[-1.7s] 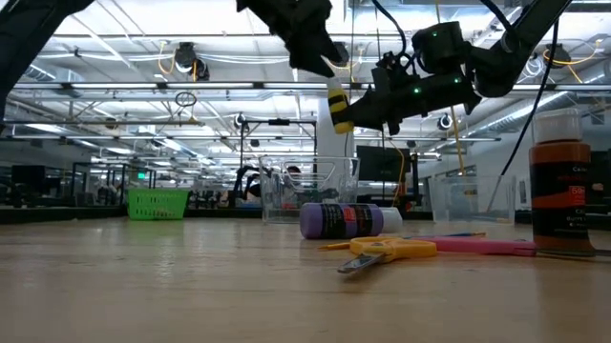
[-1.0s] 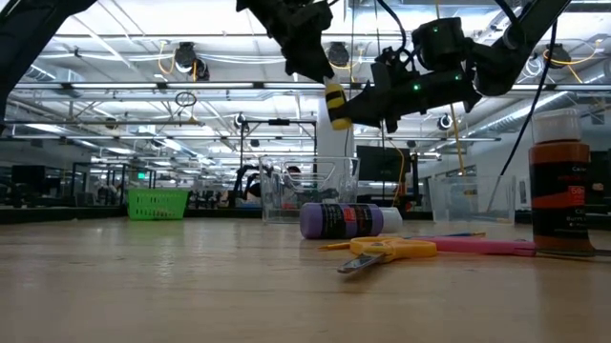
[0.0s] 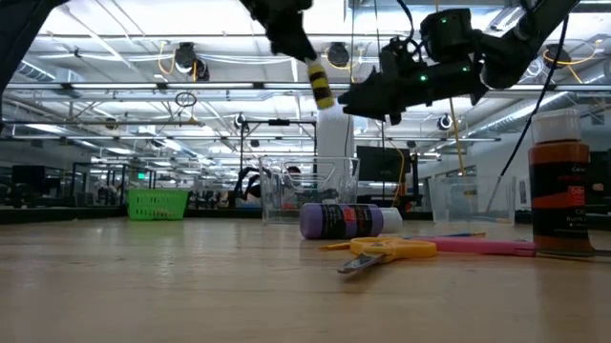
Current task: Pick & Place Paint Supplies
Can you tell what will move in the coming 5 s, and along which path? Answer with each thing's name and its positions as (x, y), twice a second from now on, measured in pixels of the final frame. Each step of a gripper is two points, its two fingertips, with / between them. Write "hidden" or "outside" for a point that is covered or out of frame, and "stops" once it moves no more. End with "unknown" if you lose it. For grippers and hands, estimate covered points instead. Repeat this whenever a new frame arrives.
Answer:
yellow paint bottle: (318, 81) (305, 122) (293, 163) (282, 196) stops
purple paint bottle: (349, 221) (349, 221) (349, 221) (349, 221) (349, 221) (349, 221) (349, 221) (349, 221) (349, 221) (350, 192) (332, 93)
robot's left gripper: (313, 65)/(315, 61) (289, 132)/(292, 131) (282, 161)/(286, 161) (282, 176)/(286, 177) (276, 173)/(286, 176) (288, 116)/(298, 109) (300, 123)/(291, 112) (310, 171)/(317, 162) (320, 229)/(333, 234) (321, 217)/(324, 216) (320, 85)/(320, 75)
robot's right gripper: (337, 103)/(342, 112) (361, 85)/(366, 96) (362, 87)/(367, 98) (362, 87)/(367, 98) (362, 87)/(367, 98) (362, 86)/(367, 98) (358, 71)/(360, 84) (356, 53)/(359, 64) (356, 48)/(359, 59) (356, 49)/(359, 60) (377, 48)/(380, 61)

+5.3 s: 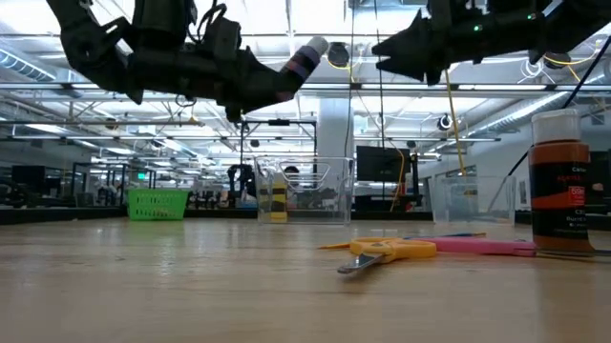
purple paint bottle: (298, 70) (291, 82) (287, 92) (288, 96) (289, 95) (289, 97) (287, 95) (282, 95) (293, 97) (307, 128) (316, 171)
robot's left gripper: (296, 89)/(298, 81) (285, 101)/(288, 96) (283, 114)/(287, 109) (283, 115)/(286, 110) (284, 113)/(288, 108) (284, 116)/(288, 111) (284, 114)/(288, 109) (285, 113)/(289, 108) (282, 118)/(293, 108) (281, 120)/(293, 110) (280, 123)/(292, 113)
robot's right gripper: (375, 54)/(379, 68) (341, 54)/(345, 69) (313, 69)/(317, 84) (307, 59)/(309, 75) (298, 75)/(303, 90) (299, 77)/(303, 88) (298, 76)/(300, 82) (285, 70)/(288, 77) (292, 67)/(294, 72) (316, 104)/(320, 108) (313, 153)/(317, 155)

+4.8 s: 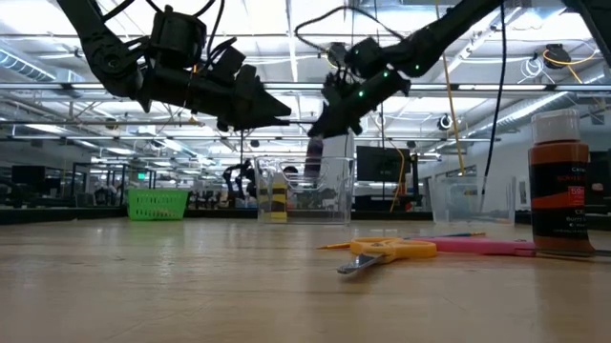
purple paint bottle: (313, 157) (321, 191) (320, 197) stops
dark blue paintbrush: (440, 236) (440, 236) (440, 236) (440, 236) (440, 236) (440, 236) (440, 236) (440, 236) (434, 234) (425, 189) (415, 144)
light blue paintbrush: (375, 242) (375, 242) (375, 242) (375, 242) (375, 242) (375, 242) (375, 242) (375, 242) (374, 241) (348, 238) (322, 235)
robot's right gripper: (314, 137)/(317, 139) (316, 172)/(320, 173) (315, 178)/(321, 179) (313, 147)/(320, 149) (345, 65)/(347, 74) (412, 53)/(398, 67) (482, 202)/(461, 201) (495, 239)/(474, 235) (485, 250)/(482, 249) (485, 250)/(485, 250) (446, 169)/(446, 169)

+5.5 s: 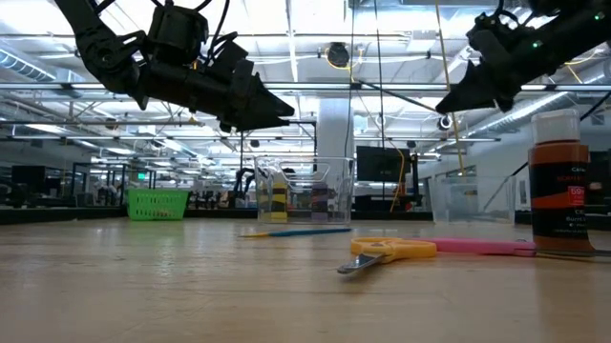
dark blue paintbrush: (406, 98) (458, 130) (491, 173) (484, 192) (477, 218) stops
light blue paintbrush: (296, 232) (296, 232) (296, 232) (296, 232) (296, 232) (296, 232) (296, 232) (296, 220) (288, 160) (289, 53) (317, 11)
robot's left gripper: (285, 122)/(296, 111) (285, 123)/(296, 112) (285, 124)/(295, 113) (285, 125)/(295, 114) (292, 110)/(298, 94) (246, 175)/(236, 175) (253, 248)/(262, 255) (240, 262)/(241, 263) (244, 224)/(244, 224) (277, 46)/(277, 46) (311, 1)/(311, 1)
robot's right gripper: (440, 112)/(440, 112) (479, 130)/(479, 130) (515, 172)/(515, 172) (489, 168)/(499, 170) (416, 90)/(422, 101) (401, 36)/(400, 48) (399, 12)/(398, 25) (398, 15)/(399, 28) (398, 17)/(399, 28) (398, 18)/(399, 29) (397, 24)/(397, 35)

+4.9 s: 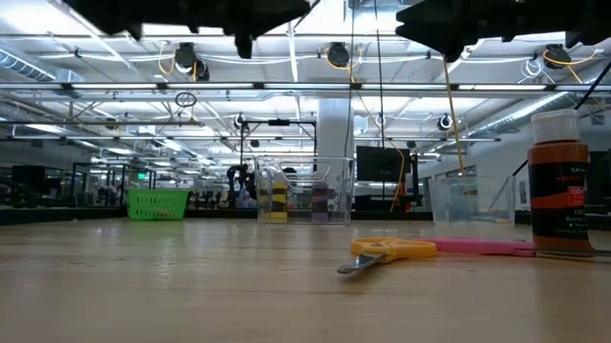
light blue paintbrush: (311, 8) (341, 24) (342, 23) (342, 23) (343, 24) (350, 30) (379, 61) (431, 126) (466, 176) (475, 198) (475, 217)
robot's left gripper: (308, 7)/(308, 7) (332, 30)/(332, 30) (332, 30)/(332, 30) (332, 31)/(332, 31) (332, 31)/(332, 31) (328, 35)/(329, 31) (297, 68)/(303, 54) (292, 85)/(298, 73) stops
robot's right gripper: (398, 21)/(398, 32) (381, 10)/(381, 24) outside/(369, 6) outside/(356, 9) outside/(356, 2) (355, 4)/(355, 4) (374, 24)/(374, 24) (431, 98)/(431, 98) (459, 156)/(459, 156) (470, 174)/(480, 175) (435, 141)/(448, 148)

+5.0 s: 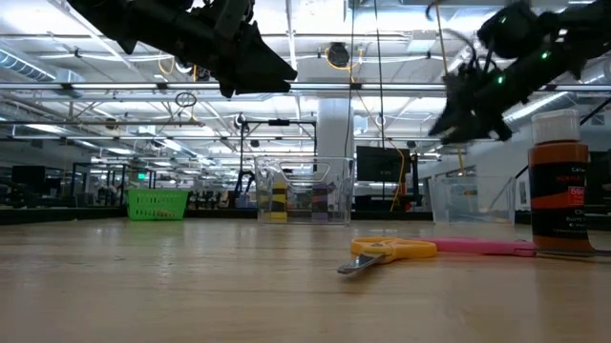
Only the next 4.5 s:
robot's left gripper: (292, 87)/(298, 74) (301, 66)/(303, 46) (300, 68)/(302, 47) (299, 71)/(301, 50) (299, 73)/(300, 53) (295, 84)/(298, 65) (294, 90)/(299, 70) (293, 92)/(300, 72) (293, 92)/(300, 72) (299, 73)/(306, 55)
robot's right gripper: (435, 141)/(448, 148) (428, 27)/(420, 47) outside outside outside outside outside outside outside outside

